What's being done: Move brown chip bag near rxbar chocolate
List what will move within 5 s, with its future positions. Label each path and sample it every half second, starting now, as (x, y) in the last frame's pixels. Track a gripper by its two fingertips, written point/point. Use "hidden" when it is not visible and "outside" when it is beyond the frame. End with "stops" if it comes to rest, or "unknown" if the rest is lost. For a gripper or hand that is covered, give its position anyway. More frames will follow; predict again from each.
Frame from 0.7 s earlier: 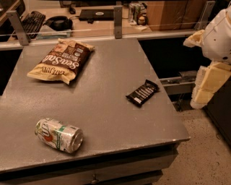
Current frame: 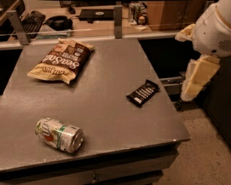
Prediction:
brown chip bag: (62, 61) (62, 61) (62, 61) (62, 61) (62, 61) (62, 61) (62, 61) (61, 61) (60, 58) (59, 55) (68, 55)
robot gripper with yellow fingers: (186, 98)/(177, 38) (141, 80)/(137, 28) (116, 74)/(116, 25) (102, 72)/(103, 26) (78, 75)/(85, 31) (63, 80)/(72, 39) (55, 79)/(66, 47) (53, 75)/(62, 56) (53, 67)/(58, 57) (53, 60)/(57, 53) (65, 59)/(68, 53)

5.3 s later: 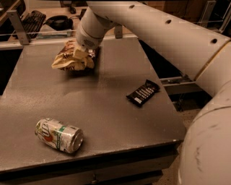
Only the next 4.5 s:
brown chip bag: (77, 55) (97, 57) (112, 59) (123, 63) (127, 65) (124, 66) (122, 67) stops
robot gripper with yellow fingers: (77, 60)/(80, 53) (98, 61)/(100, 54) (112, 64)/(114, 57) (123, 68)/(125, 61) (125, 71)/(127, 63) (117, 74)/(122, 62) (109, 78)/(119, 55) (114, 86)/(123, 43) (126, 87)/(139, 40) (161, 73)/(178, 23)

